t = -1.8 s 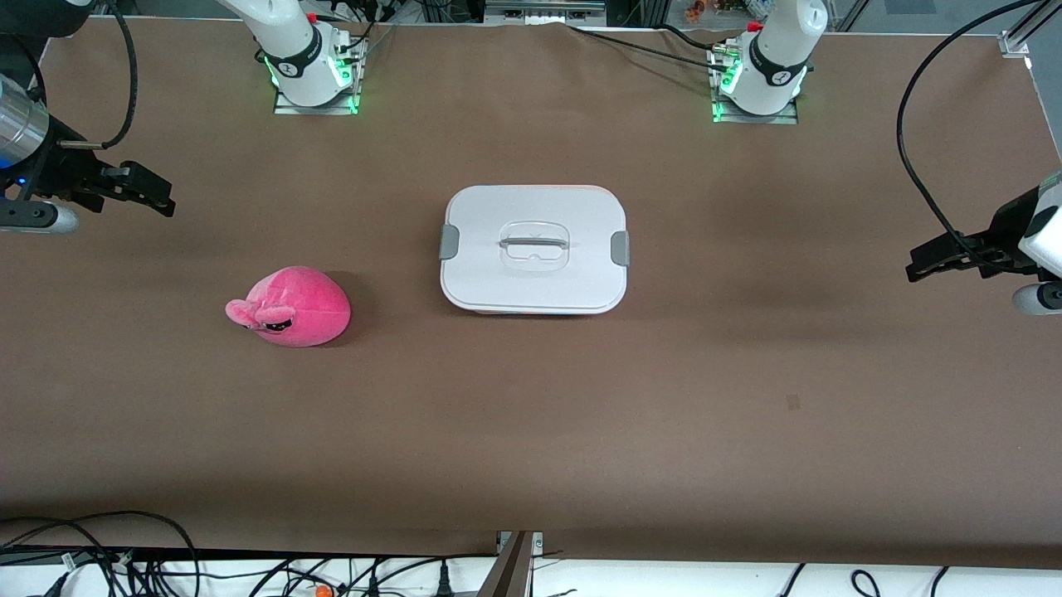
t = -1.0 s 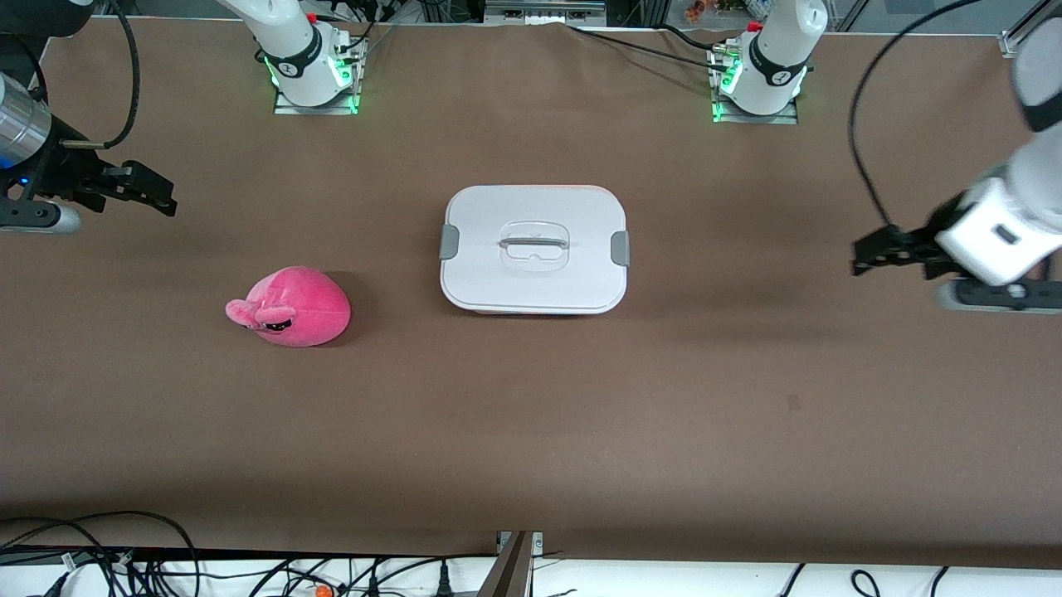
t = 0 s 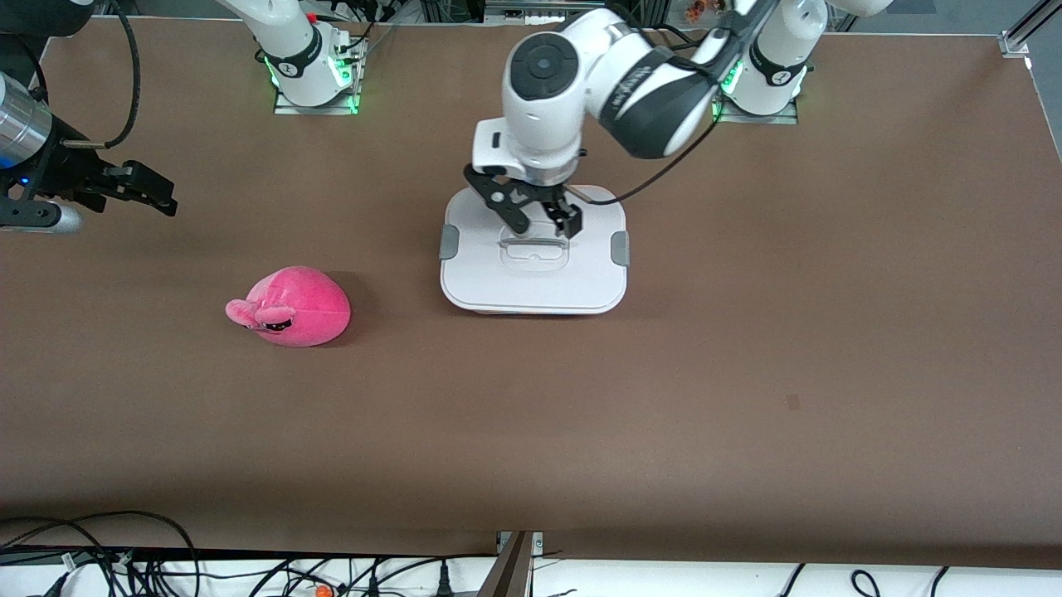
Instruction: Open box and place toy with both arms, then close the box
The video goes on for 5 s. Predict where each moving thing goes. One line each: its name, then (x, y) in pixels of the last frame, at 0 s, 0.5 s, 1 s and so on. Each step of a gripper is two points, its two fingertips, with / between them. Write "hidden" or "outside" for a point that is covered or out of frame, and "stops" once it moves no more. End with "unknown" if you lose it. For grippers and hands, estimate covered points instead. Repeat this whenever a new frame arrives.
white lid with grey clips: (534, 249) (534, 249) (534, 249) (534, 249) (549, 249) (603, 256) (761, 280) (875, 287) (900, 284) stops
pink plush toy: (294, 307) (294, 307) (294, 307) (294, 307) (294, 307) (294, 307) (294, 307) (294, 307) (294, 307) (313, 291) (365, 261)
robot's left gripper: (525, 194)/(560, 231) (532, 214)/(542, 260) (536, 219)/(540, 264) (539, 237)/(540, 252) (540, 244)/(540, 247) (595, 238)/(596, 242) (786, 267)/(787, 272) (911, 277)/(912, 282) (923, 274)/(924, 278) stops
robot's right gripper: (106, 206)/(171, 210) (106, 206)/(171, 210) (101, 211)/(167, 215) (119, 228)/(182, 232) (135, 231)/(198, 233) (197, 280)/(252, 279) (228, 291)/(278, 291) (240, 295)/(287, 295) (260, 301)/(280, 301) (281, 297)/(286, 297) (329, 255)/(334, 253)

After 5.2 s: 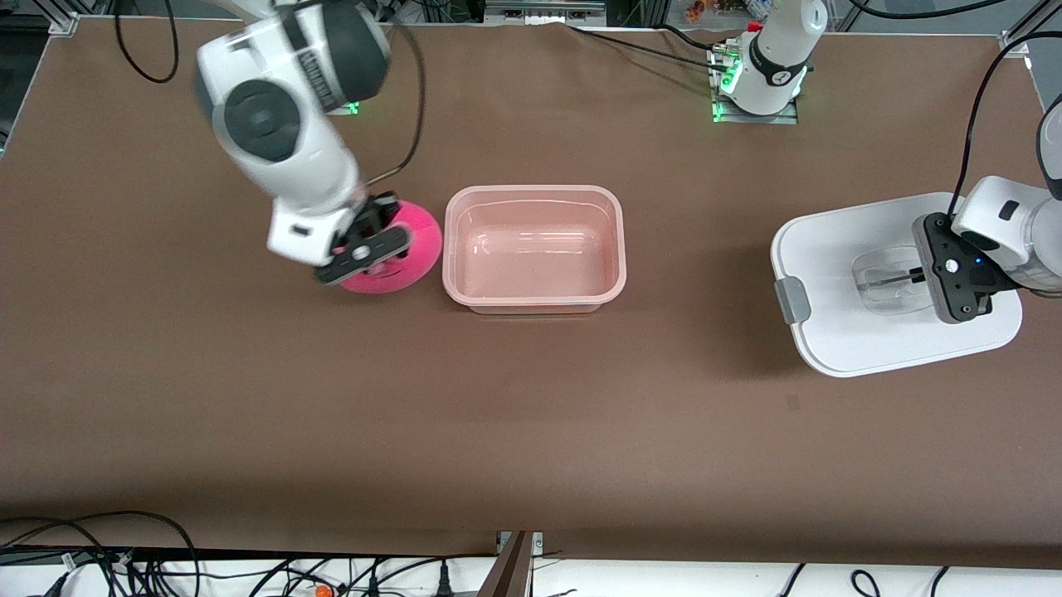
white lid with grey clips: (896, 284) (896, 284) (896, 284) (896, 284) (896, 284) (896, 284) (896, 284) (890, 281) (870, 275) (740, 265) (618, 243)
pink plush toy: (392, 247) (454, 222) (469, 229) (484, 236) (500, 243) (519, 251) (537, 258) (546, 259) stops
robot's left gripper: (920, 274)/(921, 279) (919, 274)/(921, 279) (919, 274)/(920, 279) (919, 274)/(920, 279) (919, 274)/(920, 279) (919, 274)/(920, 279) (919, 274)/(920, 279) (911, 272)/(912, 277) (893, 267)/(894, 271) (755, 258)/(755, 262) (628, 237)/(627, 241)
robot's right gripper: (369, 238)/(373, 236) (460, 205)/(462, 202) (496, 201)/(498, 198) (499, 216)/(500, 212) (511, 234)/(511, 231) (521, 249)/(522, 245) (541, 267)/(554, 239) (539, 267)/(562, 232) (402, 276)/(453, 244) (273, 251)/(339, 232) (158, 213)/(223, 209)

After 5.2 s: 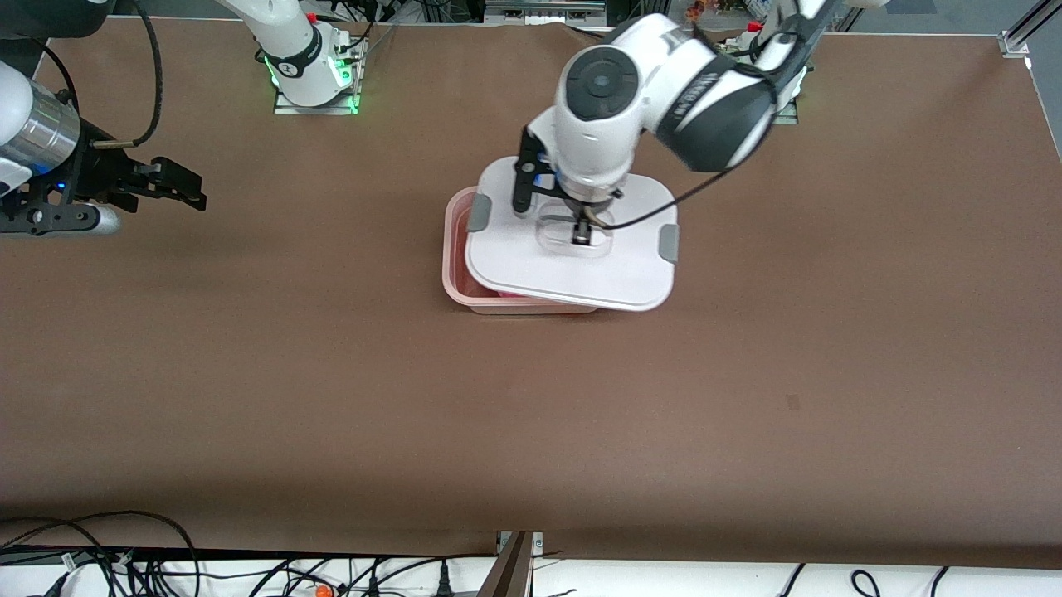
white lid with grey clips: (571, 234) (533, 219) (529, 227) (532, 234) (533, 238) stops
robot's left gripper: (585, 223)/(585, 227) (537, 203)/(537, 207) (536, 214)/(536, 217) (536, 222)/(536, 225) (539, 230)/(539, 234) (539, 232)/(539, 235) (539, 233)/(539, 237) (539, 237)/(539, 240) (540, 238)/(540, 245) (559, 247)/(567, 287) (628, 282)/(650, 331)
robot's right gripper: (138, 206)/(202, 204) (141, 202)/(204, 200) (136, 194)/(199, 193) (109, 161)/(173, 161) (161, 181)/(222, 177) (139, 197)/(205, 195) (137, 204)/(203, 202) (131, 204)/(196, 203) (124, 205)/(190, 205) (132, 207)/(198, 206) (136, 212)/(201, 211)

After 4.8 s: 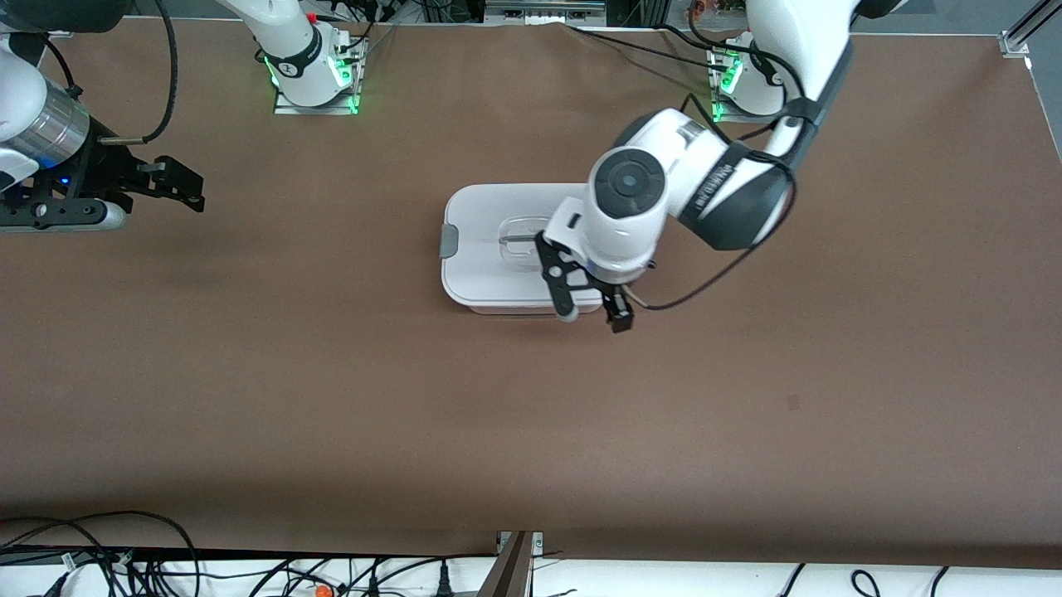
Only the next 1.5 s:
robot's left gripper: (595, 269)/(611, 318) (686, 302)/(719, 351) (849, 304)/(915, 347) (899, 258)/(973, 276)

